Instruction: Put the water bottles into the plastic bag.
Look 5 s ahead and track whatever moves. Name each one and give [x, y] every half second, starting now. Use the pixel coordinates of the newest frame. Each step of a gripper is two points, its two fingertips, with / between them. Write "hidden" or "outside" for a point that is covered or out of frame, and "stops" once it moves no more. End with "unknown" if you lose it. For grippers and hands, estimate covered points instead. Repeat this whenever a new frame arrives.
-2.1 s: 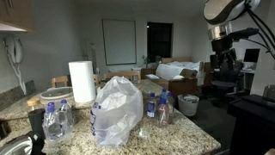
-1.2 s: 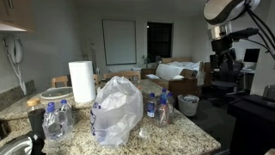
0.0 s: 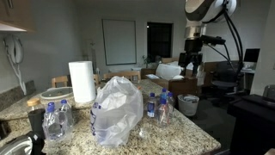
gripper: [194, 74]/[184, 75] [192, 73]/[181, 75] [180, 76]/[170, 79] [178, 87]/[170, 92] [171, 95]/[164, 101] [169, 101]/[163, 106] [167, 104]/[165, 107] [166, 104]/[166, 105] [166, 98]/[163, 101] [164, 97]/[160, 100] [164, 98]/[162, 100]

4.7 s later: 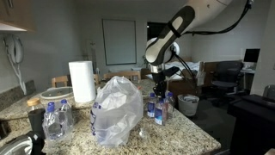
clear water bottle with blue cap: [160, 112] [160, 112] [162, 105] [159, 83] [141, 64] [115, 65] [117, 95] [119, 125] [119, 134] stops
translucent white plastic bag: [116, 112] [116, 112] [116, 112] [116, 112] [116, 112] [117, 112] [118, 112] [119, 113] [123, 113] [121, 113] [119, 113]
gripper: [164, 98]/[161, 100] [164, 98]/[162, 100] [164, 92]/[162, 94] [171, 67]/[169, 68] [145, 41]/[143, 41] [121, 43]/[116, 43] [124, 53]/[119, 53] [129, 50]/[118, 49] [143, 46]/[130, 43] [158, 59]/[147, 57] [165, 76]/[155, 75]

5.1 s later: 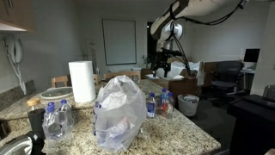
clear water bottle with blue cap: [152, 105] [152, 106] [151, 106] [150, 107] [148, 108] [148, 108] [149, 108] [148, 108] [148, 108] [149, 106] [150, 96]
gripper: [165, 78]/[155, 77] [158, 91]/[149, 92] [152, 95]/[148, 96] [152, 95]/[151, 95] [154, 95]/[150, 96] [154, 95]/[146, 97] [151, 92]/[142, 94] [152, 95]/[144, 97] [151, 98]/[147, 99] [151, 97]/[148, 98] [154, 88]/[150, 88]

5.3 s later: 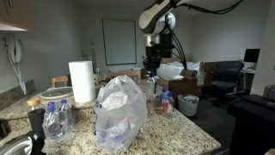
clear water bottle with blue cap: [151, 87] [141, 67] [130, 62] [126, 89] [128, 114] [130, 121] stops
translucent white plastic bag: [120, 113] [120, 113] [120, 113] [120, 113] [124, 114] [129, 116] stops
gripper: [155, 75]/[151, 77] [149, 46]/[145, 47] [132, 45]/[127, 45] [130, 65]/[125, 65] [135, 63]/[125, 63] [148, 53]/[136, 53] [174, 55]/[165, 54] [177, 78]/[167, 77] [175, 89]/[164, 89] [174, 91]/[163, 91] [173, 95]/[166, 95]

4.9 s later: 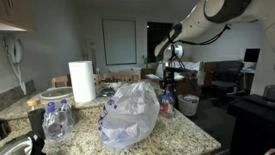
clear water bottle with blue cap: [119, 135] [119, 135] [119, 135] [119, 135] [119, 135] [119, 135] [119, 135] [123, 136] [125, 137] stops
clear water bottle with blue cap: [130, 121] [130, 121] [130, 121] [130, 121] [130, 121] [130, 121] [130, 121] [130, 126] [131, 128] stops
clear water bottle with blue cap: [169, 105] [168, 105] [170, 103] [171, 92] [168, 77] [149, 84] [133, 92] [134, 107] [134, 115] stops
translucent white plastic bag: [128, 116] [128, 116] [128, 116] [128, 116] [128, 116] [128, 116] [129, 116] [133, 116] stops
gripper: [173, 95]/[165, 95] [172, 95]/[167, 95] [172, 94]/[168, 94] [176, 82]/[171, 81] [173, 62]/[169, 61] [149, 65]/[145, 64] [134, 78]/[129, 78] [131, 84]/[122, 84] [132, 76]/[119, 74] [151, 60]/[138, 57] [168, 67]/[156, 66]

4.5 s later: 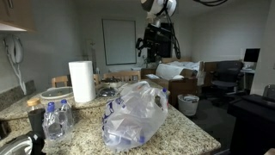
gripper: [152, 60]/[140, 57] [168, 67]/[157, 66] [173, 77]/[162, 77] [172, 81]/[162, 82] [172, 82]/[162, 82] [170, 87]/[159, 87] [166, 91]/[158, 91] [164, 91]/[162, 91] [165, 91]/[162, 91] [167, 90]/[159, 90] [167, 89]/[158, 91]

